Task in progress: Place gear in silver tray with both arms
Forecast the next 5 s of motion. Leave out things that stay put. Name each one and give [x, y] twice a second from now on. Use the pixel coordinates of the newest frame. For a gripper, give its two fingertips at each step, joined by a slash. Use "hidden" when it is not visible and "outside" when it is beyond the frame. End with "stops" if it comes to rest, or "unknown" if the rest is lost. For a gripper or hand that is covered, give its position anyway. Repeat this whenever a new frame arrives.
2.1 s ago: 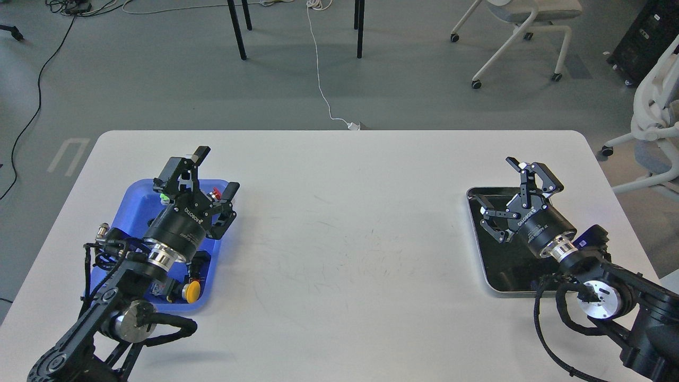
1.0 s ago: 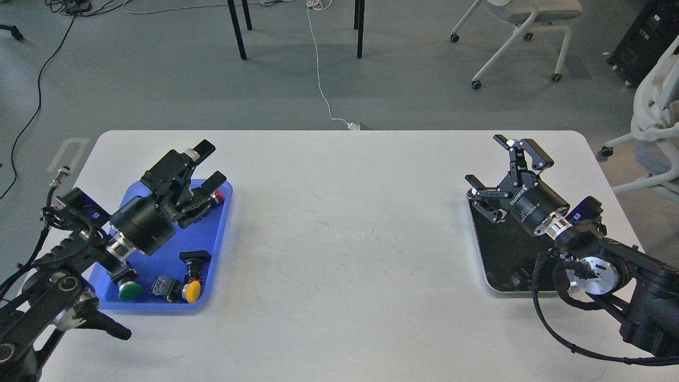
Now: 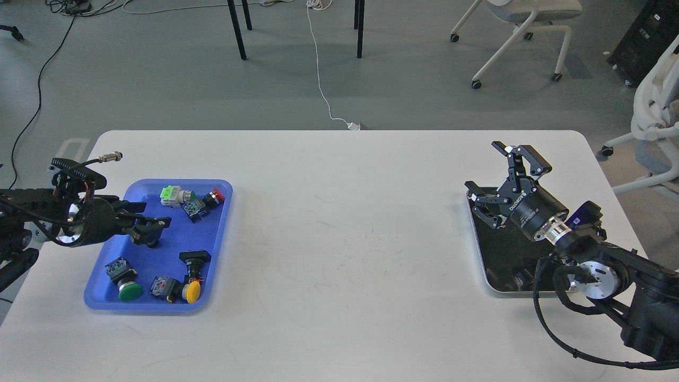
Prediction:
robot's left gripper: [169, 220]/[147, 209] [167, 227]/[148, 218] [161, 226]/[156, 224] [167, 206]/[164, 204] [237, 150]/[234, 147] [360, 200]/[358, 195] [394, 240]/[393, 235] [375, 244]/[374, 239] [364, 253]/[362, 247] [368, 265]/[366, 259] [367, 284]/[358, 251]
robot's right gripper: [494, 144]/[468, 180] [494, 145]/[468, 182] [494, 145]/[469, 182] [495, 144]/[470, 181] [499, 143]/[473, 179] [500, 142]/[474, 178] [515, 117]/[488, 156] [479, 82]/[463, 125] [468, 86]/[456, 129] [463, 73]/[452, 116] [458, 75]/[447, 118]

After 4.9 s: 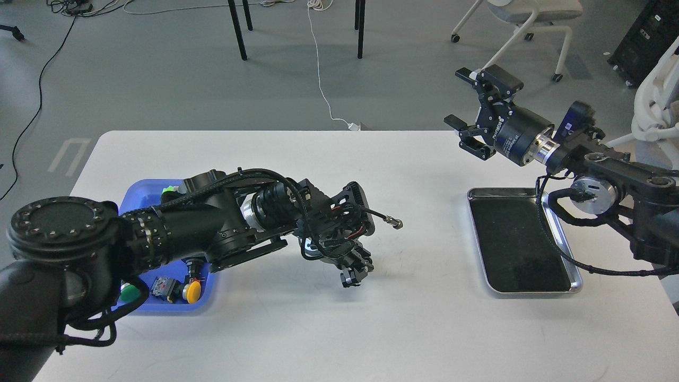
small black gear: hidden hidden [366, 262] [366, 262] [366, 262] [366, 262] [366, 262] [366, 262] [365, 260] [414, 248] [469, 236]
robot's left gripper: [367, 283]/[359, 253] [391, 272]/[379, 233] [381, 171]/[354, 167] [224, 78]/[245, 115] [198, 70]/[228, 108] [200, 68]/[231, 106] [201, 72]/[232, 110] [203, 72]/[234, 110] [203, 72]/[234, 110] [207, 72]/[239, 110] [212, 70]/[245, 109]
robot's right gripper: [458, 73]/[447, 116] [462, 77]/[451, 120] [489, 105]/[480, 146] [429, 199]/[455, 203] [365, 258]/[384, 228] [350, 279]/[362, 245] [358, 278]/[367, 255] [361, 273]/[366, 260] [362, 266]/[363, 263] [484, 200]/[486, 195] [529, 227]/[532, 223]

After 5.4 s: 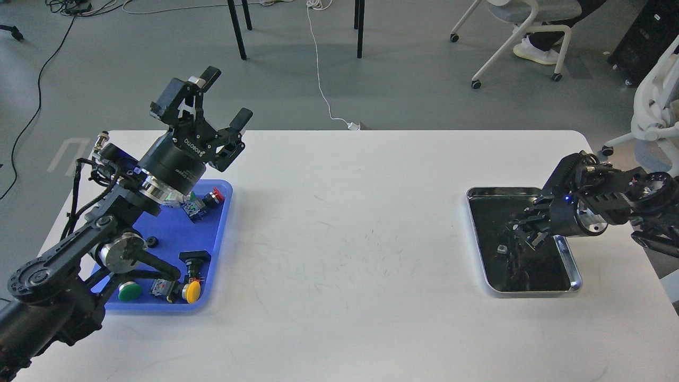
robot's left gripper: [214, 72]/[246, 110] [212, 74]/[244, 112] [212, 75]/[243, 113] [244, 102]/[257, 135] [197, 213]/[167, 194] [174, 238]/[149, 218] [167, 245]/[145, 230] [164, 244]/[154, 237] [161, 237]/[157, 234] [242, 178]/[239, 173] [364, 222]/[362, 216]
robot's right gripper: [510, 227]/[514, 220] [501, 234]/[521, 205] [461, 156]/[490, 151] [474, 120]/[465, 155] [480, 130]/[462, 165] [475, 130]/[456, 164] [477, 131]/[458, 166] [478, 130]/[459, 165] [478, 130]/[459, 165] [485, 126]/[464, 160] [518, 140]/[490, 175]

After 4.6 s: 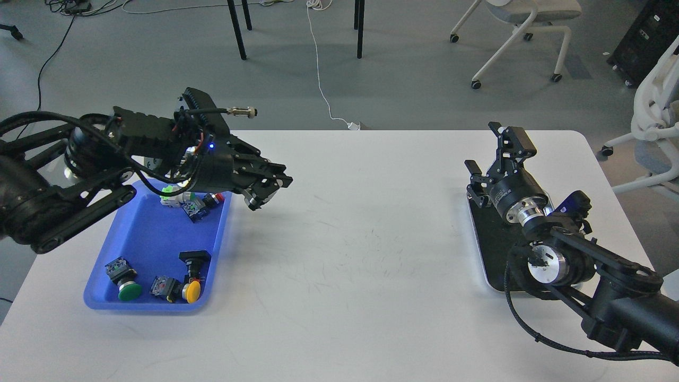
robot's left gripper: [292, 181]/[289, 176] [381, 233]/[379, 226] [411, 275]/[410, 268] [397, 276]/[395, 268] [386, 280]/[384, 271] [382, 289]/[374, 260] [421, 223]/[396, 195] [255, 99]/[270, 134] [187, 105]/[218, 139] [188, 105]/[220, 140] [193, 105]/[225, 139]
robot's right gripper: [493, 124]/[469, 159] [523, 144]/[495, 179] [525, 148]/[496, 183] [528, 147]/[500, 182] [529, 147]/[500, 182] [528, 148]/[500, 183] [532, 148]/[504, 183] [511, 136]/[492, 173] [403, 176]/[429, 178] [384, 271]/[401, 238] [367, 291]/[375, 255]

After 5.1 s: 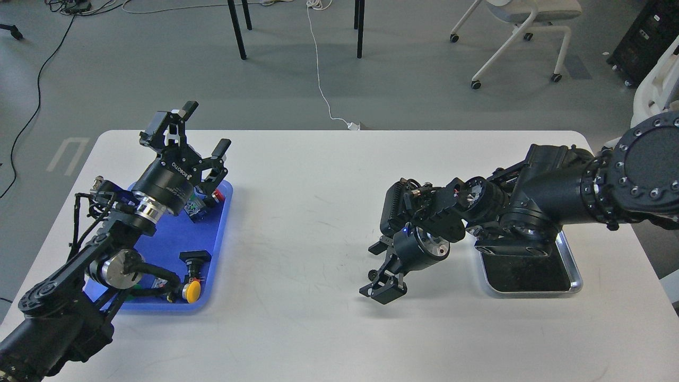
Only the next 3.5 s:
small black gear: [373, 276] [373, 276] [377, 266] [416, 222] [521, 224] [527, 249] [521, 249] [521, 249]
robot's left gripper: [193, 105]/[225, 139] [193, 104]/[225, 138] [194, 104]/[227, 138] [196, 104]/[228, 139] [204, 105]/[235, 140] [208, 105]/[239, 139] [208, 104]/[240, 139] [220, 110]/[248, 145]
robot's right gripper: [365, 291]/[372, 260] [372, 285]/[375, 270] [374, 279]/[375, 274] [422, 216]/[424, 211] [528, 235]/[531, 231] [522, 253]/[528, 244] [509, 237]/[532, 210] [464, 108]/[472, 138]

